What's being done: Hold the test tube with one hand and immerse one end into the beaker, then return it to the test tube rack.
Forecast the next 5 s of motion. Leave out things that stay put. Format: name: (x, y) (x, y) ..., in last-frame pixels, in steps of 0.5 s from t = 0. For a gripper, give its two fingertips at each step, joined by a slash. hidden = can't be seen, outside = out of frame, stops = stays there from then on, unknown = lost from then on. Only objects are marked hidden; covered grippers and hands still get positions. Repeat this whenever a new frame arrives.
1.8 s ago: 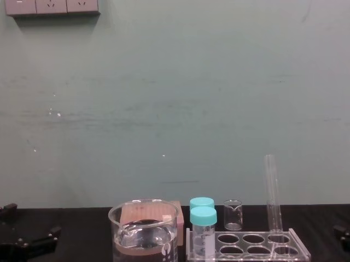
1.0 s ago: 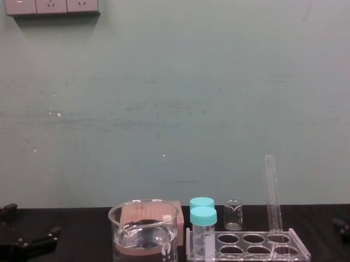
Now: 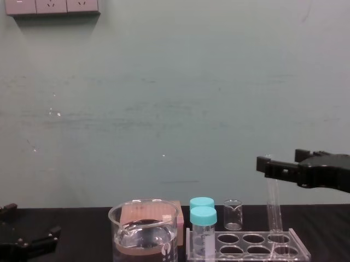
clear glass test tube: (275, 215) (275, 215) (275, 215) (275, 215) (275, 215) (275, 215) (275, 215) (275, 214) (275, 212) (278, 208) (283, 201)
right gripper: (260, 164)/(298, 156) (248, 176)/(287, 168) (249, 185)/(287, 176) (252, 190)/(291, 181) (254, 192)/(291, 183) (259, 191)/(284, 185) (265, 189)/(280, 185) (267, 187)/(278, 184) (268, 186)/(279, 182) (273, 183)/(284, 179) (279, 176)/(290, 172)

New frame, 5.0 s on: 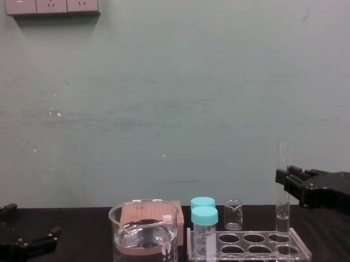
clear glass test tube: (283, 201) (284, 176) (284, 151) (286, 130) (291, 129) (296, 130) (291, 127) (253, 106) (183, 100) (142, 116) (143, 154)
right gripper: (279, 176)/(290, 172) (281, 151)/(292, 147) (282, 125)/(294, 121) (285, 103)/(297, 100) (290, 102)/(302, 99) (295, 104)/(307, 101) (290, 102)/(302, 99) (255, 81)/(266, 78) (184, 72)/(196, 70) (142, 87)/(153, 84) (142, 125)/(152, 122)

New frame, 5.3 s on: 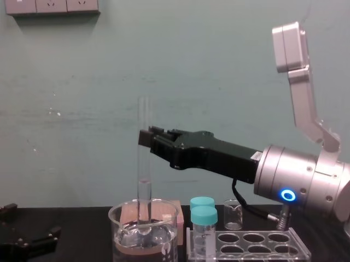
clear glass test tube: (144, 167) (149, 182) (150, 189) stops
right gripper: (142, 138)/(153, 134) (145, 151)/(155, 147) (146, 159)/(156, 154) stops

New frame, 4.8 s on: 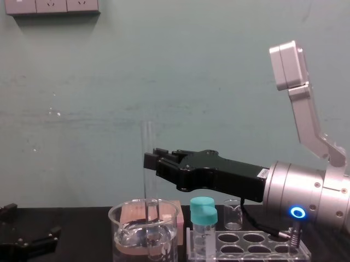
clear glass test tube: (151, 191) (151, 191) (151, 191) (151, 190) (151, 188) (151, 186) (164, 152) (184, 96) (254, 90) (278, 134) (280, 164)
right gripper: (147, 160)/(157, 156) (148, 160)/(157, 155) (148, 160)/(158, 155) (148, 160)/(158, 155) (148, 158)/(158, 153) (148, 156)/(158, 151) (162, 123)/(172, 118) (184, 68)/(195, 65) (253, 62)/(264, 58) (276, 107)/(288, 104) (277, 136)/(289, 132)

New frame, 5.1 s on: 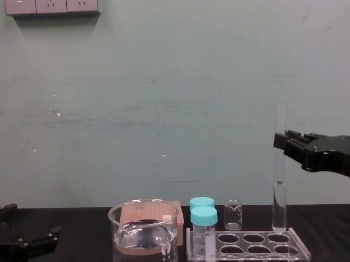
clear glass test tube: (280, 169) (281, 181) (280, 188) (277, 194) (276, 199) (275, 206) (275, 212) (275, 214) (274, 215) stops
right gripper: (277, 140)/(288, 136) (278, 153)/(289, 150) (276, 161)/(287, 157) (273, 167)/(284, 163) (272, 172)/(283, 169) (270, 180)/(281, 176) (269, 187)/(280, 183) (270, 190)/(280, 186) (267, 191)/(283, 185) (282, 165)/(310, 158) (305, 130)/(346, 122)

